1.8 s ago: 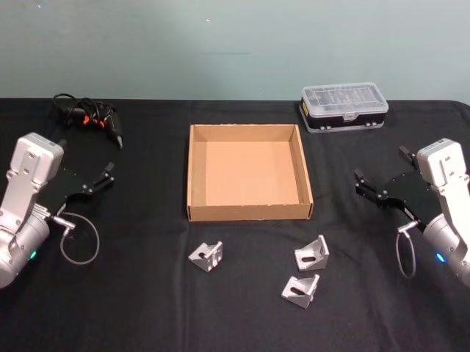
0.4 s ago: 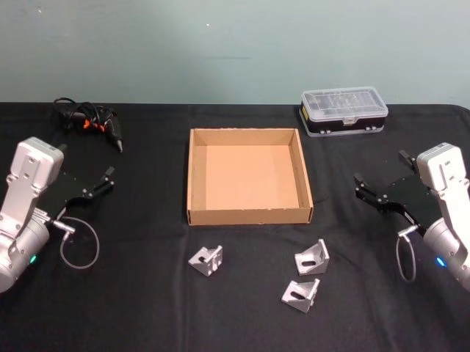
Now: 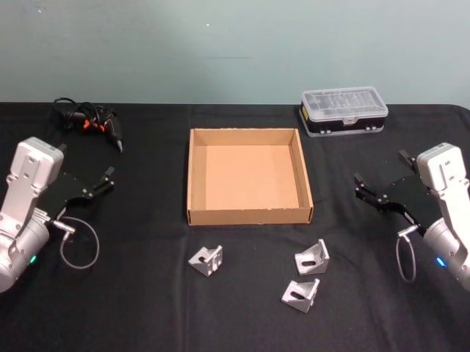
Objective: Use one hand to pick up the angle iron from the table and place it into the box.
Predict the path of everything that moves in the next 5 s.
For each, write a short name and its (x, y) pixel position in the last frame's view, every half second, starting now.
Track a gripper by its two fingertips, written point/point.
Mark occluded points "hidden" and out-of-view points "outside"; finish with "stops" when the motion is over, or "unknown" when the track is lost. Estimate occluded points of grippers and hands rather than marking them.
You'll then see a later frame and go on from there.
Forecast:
robot's right gripper: (359, 175)/(401, 152) (362, 173)/(404, 151) (371, 170)/(413, 142) (370, 204)/(400, 163) (348, 230)/(374, 190) (326, 263)/(351, 222) (309, 299)/(332, 257) (302, 304)/(327, 265) (296, 307)/(321, 269) (292, 311)/(317, 272) (291, 312)/(316, 274)

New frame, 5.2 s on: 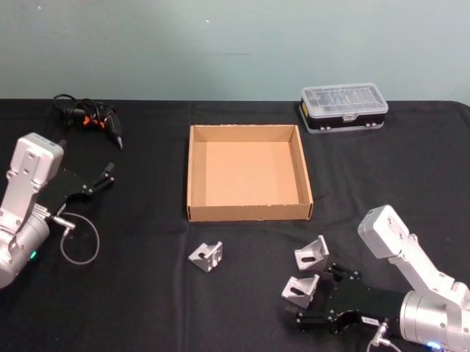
silver angle bracket: (300, 293) (300, 290) (292, 254) (284, 219) (276, 183) (283, 165) (281, 171) (279, 176) (279, 181) (278, 185) (278, 186)
robot's right gripper: (291, 314)/(315, 275) (293, 305)/(310, 279) (295, 299)/(307, 281) (290, 253)/(305, 234) (271, 189)/(287, 172) (277, 171)/(293, 157) (275, 177)/(289, 165) (271, 180)/(285, 167) (265, 185)/(287, 165) (269, 175)/(300, 147) (285, 168)/(321, 141)

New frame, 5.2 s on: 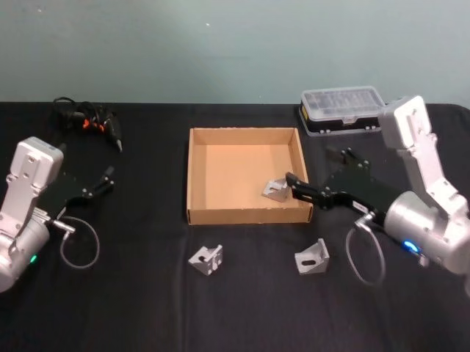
silver angle bracket: (312, 256) (312, 256) (312, 256) (312, 256) (312, 256) (312, 256) (312, 257) (311, 258) (309, 241) (307, 219) (277, 180)
robot's right gripper: (291, 177)/(329, 151) (309, 210)/(348, 185) (320, 236)/(358, 215) (316, 247)/(354, 229) (306, 251)/(344, 234) (302, 251)/(340, 235) (306, 251)/(336, 238) (314, 250)/(326, 244) (317, 252)/(320, 250) (316, 205)/(320, 203) (284, 165)/(288, 162)

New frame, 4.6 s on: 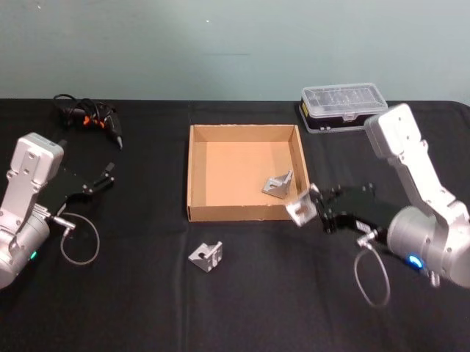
silver angle bracket: (305, 206) (269, 174) (251, 171) (248, 176) (247, 181) stops
robot's right gripper: (314, 195)/(318, 193) (277, 164)/(280, 161) (256, 160)/(259, 157) (251, 165)/(253, 162) (250, 168)/(253, 165) (251, 163)/(266, 147) (251, 168)/(282, 137) (266, 176)/(301, 142) (255, 224)/(285, 187) (232, 249)/(262, 212) (208, 267)/(239, 231)

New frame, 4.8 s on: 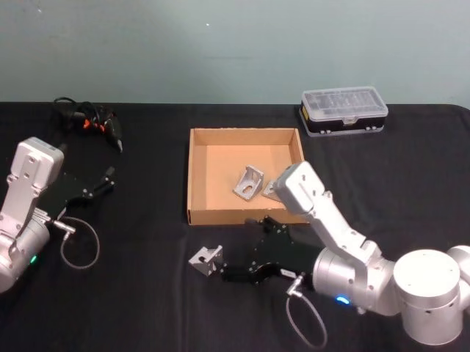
silver angle bracket: (206, 257) (206, 257) (206, 257) (206, 257) (206, 257) (206, 257) (226, 224) (251, 183) (273, 159) (284, 147) (279, 148)
robot's right gripper: (216, 260)/(246, 223) (202, 270)/(233, 235) (194, 267)/(226, 233) (190, 265)/(221, 232) (189, 266)/(216, 237) (195, 263)/(209, 247) (201, 249)/(215, 234) (239, 184)/(256, 169) (268, 148)/(286, 136) (274, 145)/(290, 135) (268, 148)/(283, 138)

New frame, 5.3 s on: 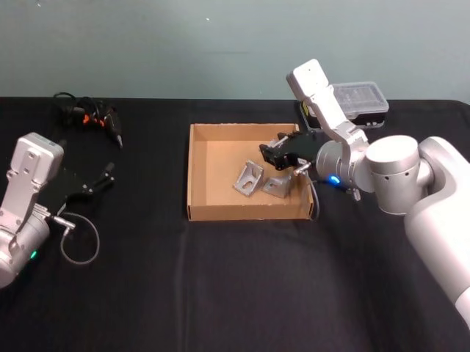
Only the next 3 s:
silver angle bracket: (275, 149) (274, 161) (275, 167) stops
robot's right gripper: (264, 152)/(279, 142) (261, 160)/(283, 145) (264, 153)/(297, 131) (274, 135)/(310, 111) (308, 133)/(350, 109) (327, 137)/(371, 114) (325, 137)/(369, 114)

